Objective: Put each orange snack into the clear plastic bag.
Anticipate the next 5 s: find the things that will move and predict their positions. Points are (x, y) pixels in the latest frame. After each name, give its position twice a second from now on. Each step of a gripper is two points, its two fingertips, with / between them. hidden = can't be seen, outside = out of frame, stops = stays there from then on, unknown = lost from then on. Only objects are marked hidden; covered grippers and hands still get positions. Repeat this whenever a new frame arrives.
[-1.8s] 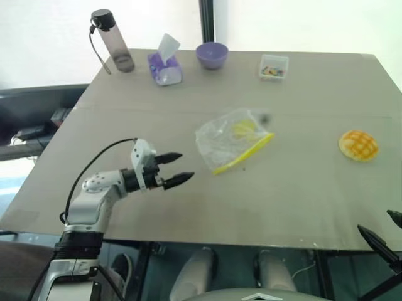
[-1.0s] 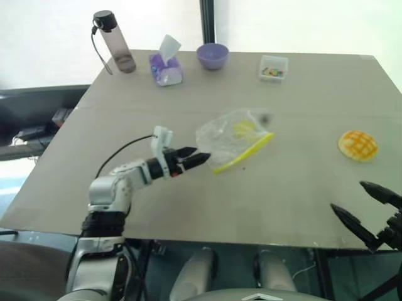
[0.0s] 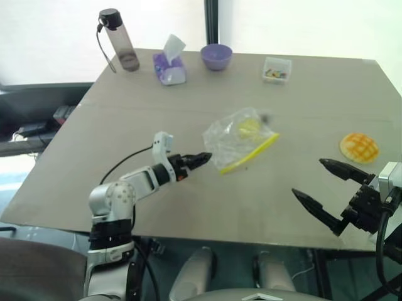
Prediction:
clear plastic bag with yellow zipper: (240, 139) (242, 140) (244, 138) (258, 156) (264, 169) (262, 169) (267, 138) (265, 116) (262, 113) (263, 115) (265, 117)
round orange bun: (359, 147) (361, 149) (364, 151) (361, 148) (359, 147) (359, 147) (361, 146) (356, 143) (352, 140) stops
left gripper: (208, 154)/(212, 154) (224, 142)/(228, 143) (222, 138)/(225, 148) (232, 146)/(235, 151) (239, 154)/(242, 155) (239, 155)/(242, 157) (240, 118)/(247, 123) (245, 110)/(252, 119) (244, 121)/(247, 126) (241, 122)/(243, 124) (242, 125)/(244, 127)
right gripper: (291, 188)/(319, 160) (292, 184)/(321, 155) (294, 183)/(323, 155) (307, 192)/(334, 168) (301, 190)/(320, 165) (292, 180)/(297, 164) (295, 147)/(296, 141) (287, 127)/(290, 124) (281, 126)/(283, 124) (282, 127)/(284, 125) (284, 121)/(288, 118)

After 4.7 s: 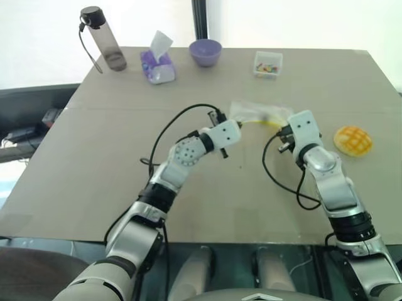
clear plastic bag with yellow zipper: (264, 116) (266, 118) (272, 117) (275, 117) (277, 119) (277, 120) (274, 122) (275, 121) (279, 118) (284, 115) (286, 114)
left gripper: (241, 122)/(242, 124) (244, 127)/(246, 129) (247, 128)/(249, 129) (247, 129)/(250, 131) (250, 131)/(253, 133) (250, 133)/(252, 135) (251, 136)/(254, 138) (255, 139)/(257, 141) (259, 139)/(261, 142) (265, 139)/(267, 141) (266, 140)/(267, 143)
right gripper: (282, 127)/(285, 125) (286, 117)/(290, 114) (282, 122)/(286, 120) (289, 124)/(293, 122) (298, 125)/(301, 123) (306, 131)/(309, 129) (311, 131)/(314, 129) (305, 133)/(314, 125) (293, 138)/(313, 121) (292, 134)/(320, 115) (305, 123)/(335, 113)

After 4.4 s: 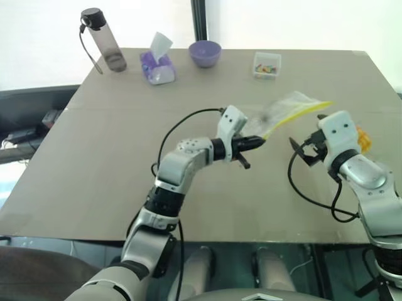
clear plastic bag with yellow zipper: (283, 115) (286, 114) (288, 113) (288, 112) (289, 114) (286, 117) (284, 123) (274, 136) (269, 133) (267, 132) (267, 124)
left gripper: (264, 139)/(266, 141) (265, 140)/(267, 142) (266, 141)/(268, 144) (266, 142)/(268, 144) (267, 143)/(269, 145) (267, 145)/(269, 146) (262, 153)/(264, 156) (259, 157)/(261, 159) (258, 152)/(260, 155) (253, 144)/(254, 146) (247, 138)/(249, 140)
right gripper: (289, 137)/(317, 115) (303, 125)/(332, 113) (316, 114)/(348, 112) (318, 112)/(341, 110) (310, 110)/(314, 108) (306, 117)/(309, 115) (292, 131)/(297, 127) (281, 142)/(286, 139) (275, 135)/(283, 128) (271, 145)/(287, 126) (329, 135)/(361, 131)

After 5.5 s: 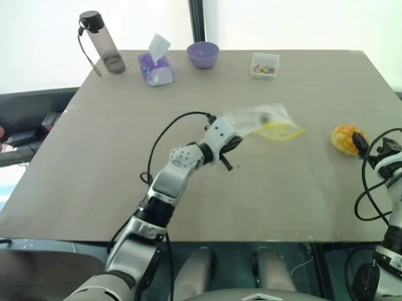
clear plastic bag with yellow zipper: (262, 123) (254, 118) (254, 118) (256, 114) (257, 118) (261, 124) (263, 128) (265, 134) (269, 135) (271, 135) (278, 128)
round orange bun: (349, 140) (347, 137) (317, 137) (277, 132) (281, 129) (272, 129) (273, 130) (274, 134) (275, 137) (277, 137) (282, 130)
left gripper: (241, 137)/(243, 139) (234, 134)/(236, 136) (235, 134)/(237, 135) (237, 134)/(239, 135) (244, 139)/(246, 142) (247, 146)/(249, 149) (252, 151)/(254, 154) (254, 146)/(256, 149) (252, 142)/(254, 144) (253, 142)/(256, 144) (253, 131)/(255, 134)
right gripper: (354, 132)/(384, 137) (338, 142)/(352, 142) (318, 145)/(327, 143) (282, 142)/(293, 138) (285, 138)/(295, 134) (276, 139)/(287, 134) (277, 138)/(286, 133) (271, 141)/(282, 134) (293, 164)/(306, 149) (305, 153)/(312, 141) (318, 135)/(320, 131)

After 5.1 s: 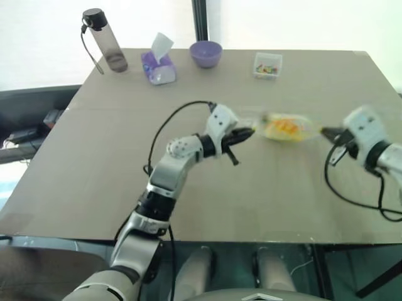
clear plastic bag with yellow zipper: (280, 126) (290, 129) (292, 132) (293, 134) (293, 134) (293, 134) (293, 133) (292, 131) (287, 130) (276, 129) (282, 71)
round orange bun: (283, 128) (288, 138) (290, 141) (291, 142) (291, 142) (291, 142) (291, 142) (290, 140) (287, 139) (281, 136) (290, 80)
left gripper: (253, 129)/(255, 131) (258, 122)/(260, 124) (261, 116)/(262, 119) (262, 113)/(264, 116) (262, 113)/(264, 116) (261, 113)/(263, 116) (262, 112)/(264, 115) (259, 109)/(261, 112) (250, 103)/(252, 106) (237, 103)/(239, 106) (239, 63)/(241, 65)
right gripper: (320, 132)/(322, 129) (330, 129)/(340, 115) (286, 125)/(291, 108) (260, 123)/(263, 105) (264, 121)/(267, 104) (265, 121)/(269, 106) (265, 118)/(268, 109) (271, 115)/(273, 110) (284, 117)/(285, 112) (308, 125)/(310, 120) (327, 56)/(331, 51)

